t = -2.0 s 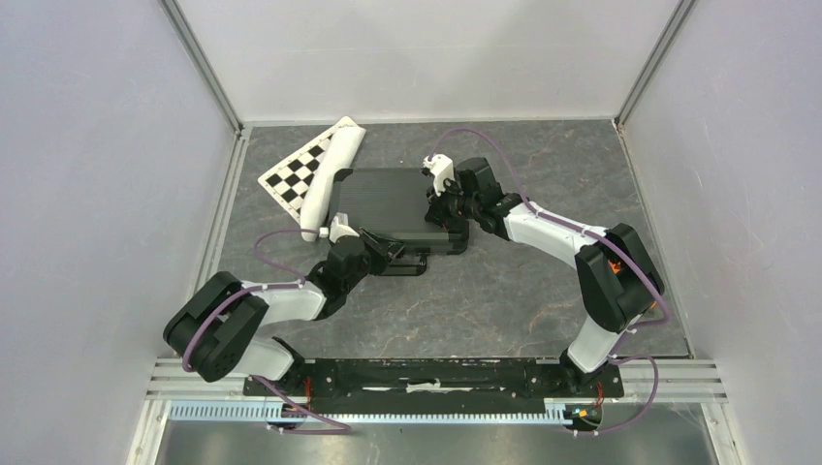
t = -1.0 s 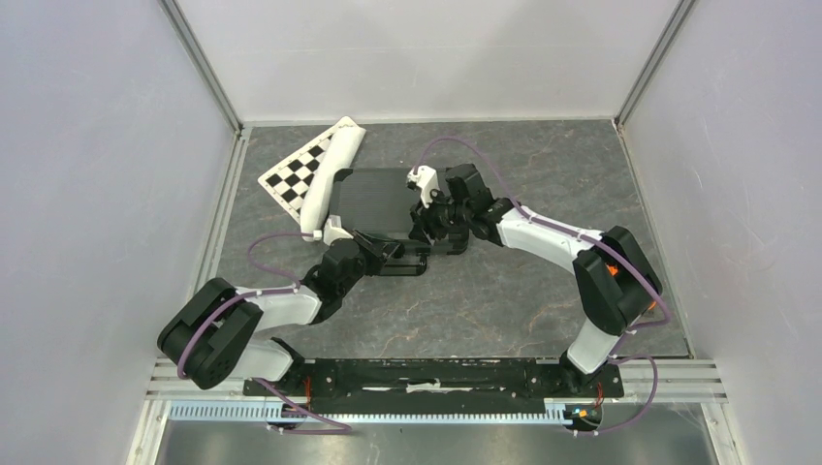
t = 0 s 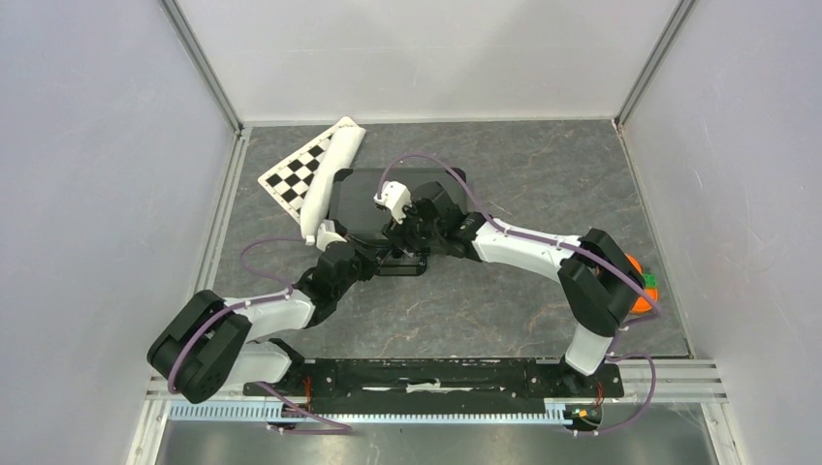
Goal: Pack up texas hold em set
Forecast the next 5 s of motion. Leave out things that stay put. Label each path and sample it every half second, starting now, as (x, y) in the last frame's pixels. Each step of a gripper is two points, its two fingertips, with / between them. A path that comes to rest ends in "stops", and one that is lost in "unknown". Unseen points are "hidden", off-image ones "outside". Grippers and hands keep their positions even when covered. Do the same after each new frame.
robot's right gripper: (396, 242)/(409, 221) (396, 239)/(408, 219) (396, 238)/(408, 219) (396, 238)/(408, 219) (398, 237)/(410, 219) (406, 234)/(419, 218) (412, 233)/(425, 218) (419, 232)/(434, 218) stops

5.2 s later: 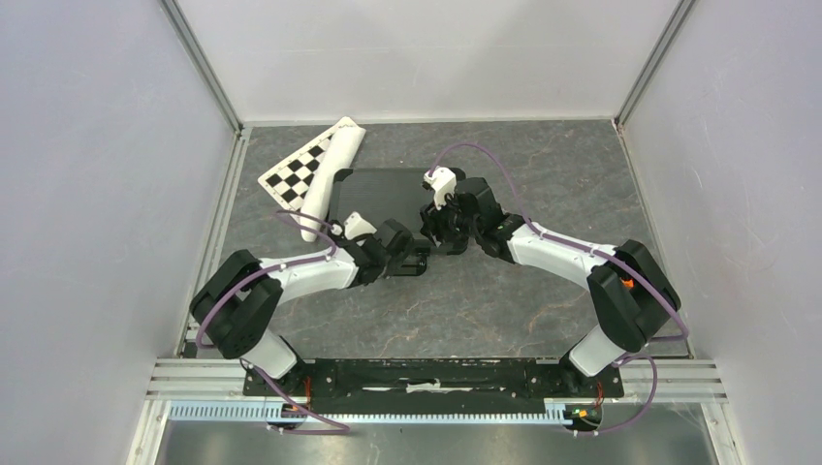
robot's left gripper: (397, 256)/(397, 256) (391, 256)/(391, 256) (388, 258)/(388, 258) (388, 254)/(388, 254) (378, 254)/(378, 254) (385, 250)/(385, 250) (391, 256)/(391, 256) (393, 252)/(393, 252) (396, 254)/(396, 254) stops

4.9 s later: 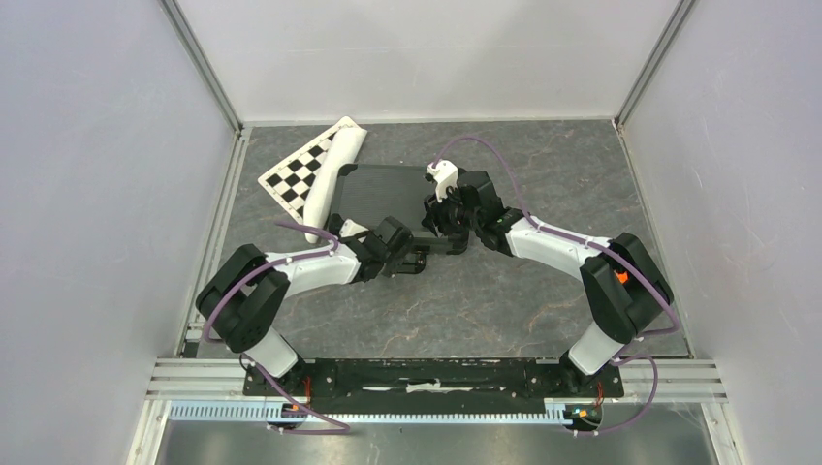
robot's left gripper: (400, 256)/(400, 256) (385, 253)/(385, 253) (376, 248)/(376, 248) (380, 253)/(380, 253) (388, 258)/(388, 258) (394, 258)/(394, 258) (395, 258)/(395, 258) (397, 257)/(397, 257) (397, 256)/(397, 256) (393, 254)/(393, 254) (359, 247)/(359, 247)

